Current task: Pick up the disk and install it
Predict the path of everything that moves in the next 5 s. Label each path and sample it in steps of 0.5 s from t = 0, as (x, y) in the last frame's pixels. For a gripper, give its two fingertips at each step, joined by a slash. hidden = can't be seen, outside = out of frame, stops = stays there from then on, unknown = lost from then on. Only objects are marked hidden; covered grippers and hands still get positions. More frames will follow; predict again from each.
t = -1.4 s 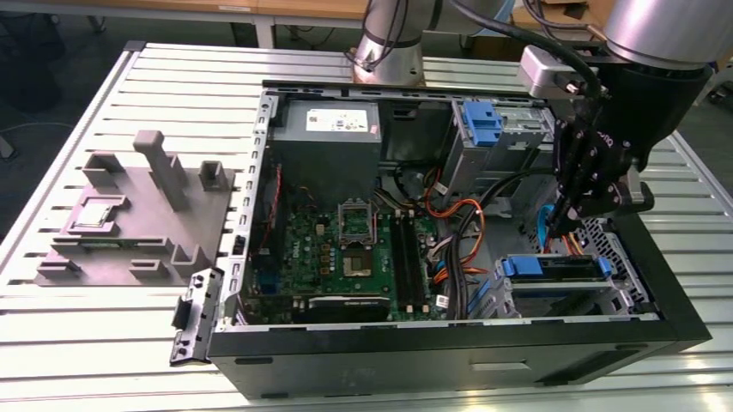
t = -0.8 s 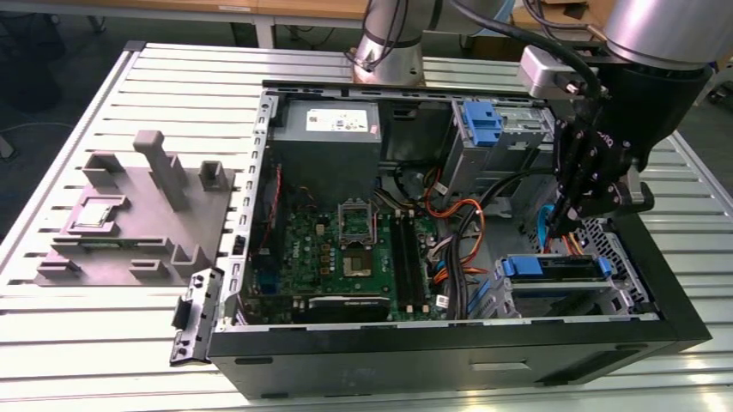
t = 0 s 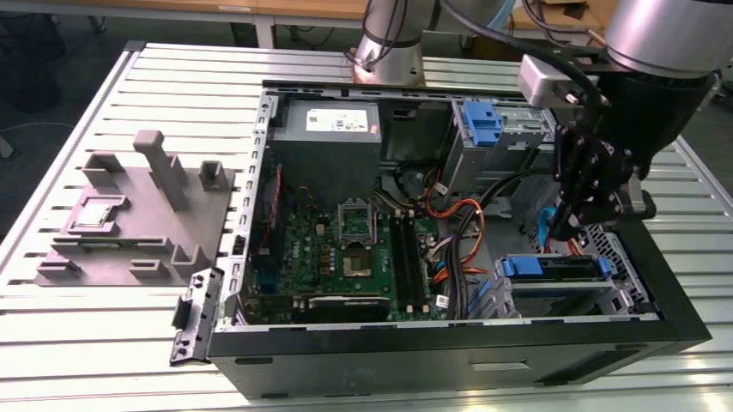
gripper: (562, 230)/(564, 234) (565, 240)/(567, 245) (565, 240)/(567, 245) (565, 240)/(567, 245) (565, 240)/(567, 245) (565, 240)/(567, 245) (563, 238)/(566, 243) (564, 242)/(566, 247) (560, 245)/(562, 250) stops

